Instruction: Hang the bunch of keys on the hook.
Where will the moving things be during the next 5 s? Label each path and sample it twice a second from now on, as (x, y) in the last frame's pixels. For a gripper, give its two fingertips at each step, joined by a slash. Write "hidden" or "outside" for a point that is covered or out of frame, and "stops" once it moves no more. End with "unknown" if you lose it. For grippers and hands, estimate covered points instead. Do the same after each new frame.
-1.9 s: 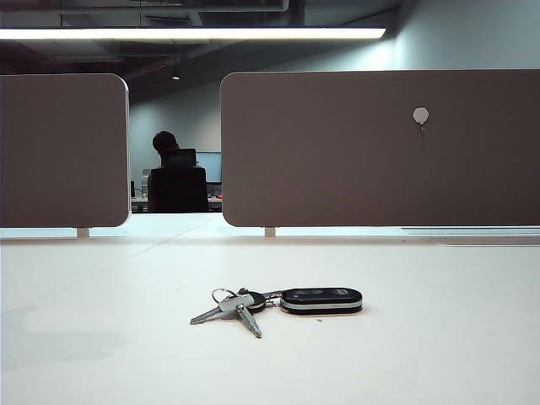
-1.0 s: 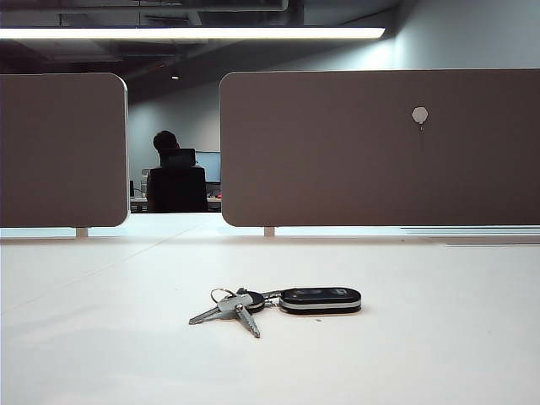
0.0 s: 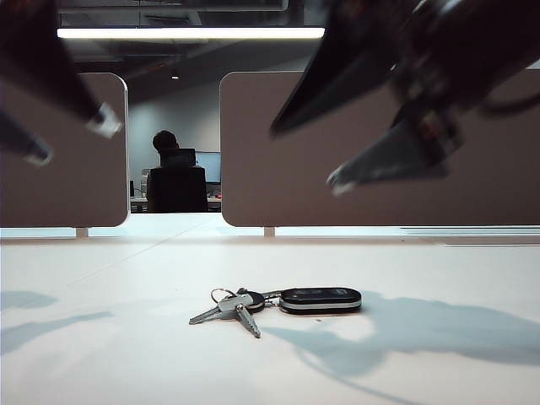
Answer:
bunch of keys with black fob: (285, 305) (285, 305) (285, 304) (281, 303) (279, 299) (300, 235) (353, 44) (381, 81) (437, 116) (414, 151) (412, 155)
robot's left gripper: (50, 159)/(102, 127) (33, 181)/(87, 150) (27, 185)/(81, 157) (20, 192)/(75, 164) (11, 201)/(65, 175) (24, 185)/(78, 161) (79, 95)/(130, 63) (116, 38)/(164, 5) (127, 94)/(177, 76) (124, 109)/(175, 98) (121, 107)/(172, 99)
robot's right gripper: (268, 140)/(330, 188) (217, 259)/(280, 280) (204, 276)/(269, 293) (167, 319)/(241, 317) (226, 322)/(231, 322) (233, 110)/(237, 111) outside (407, 33)/(410, 33) (435, 89)/(437, 88) (427, 117)/(430, 116) (431, 123)/(433, 122)

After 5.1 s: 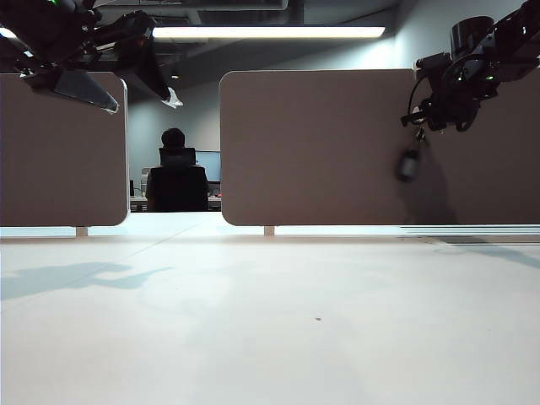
bunch of keys with black fob: (412, 155) (421, 159) (419, 161) (426, 164) stops
robot's left gripper: (121, 108)/(172, 99) (122, 113)/(173, 105) (121, 114)/(172, 106) (119, 115)/(170, 108) (119, 115)/(170, 108) (134, 80)/(141, 79) outside outside outside outside outside
robot's right gripper: (432, 125)/(434, 124) (435, 127)/(438, 126) (433, 128)/(435, 127) (440, 138)/(442, 137) (431, 142)/(455, 132) (452, 107)/(454, 107) (427, 53)/(428, 53) outside outside outside outside

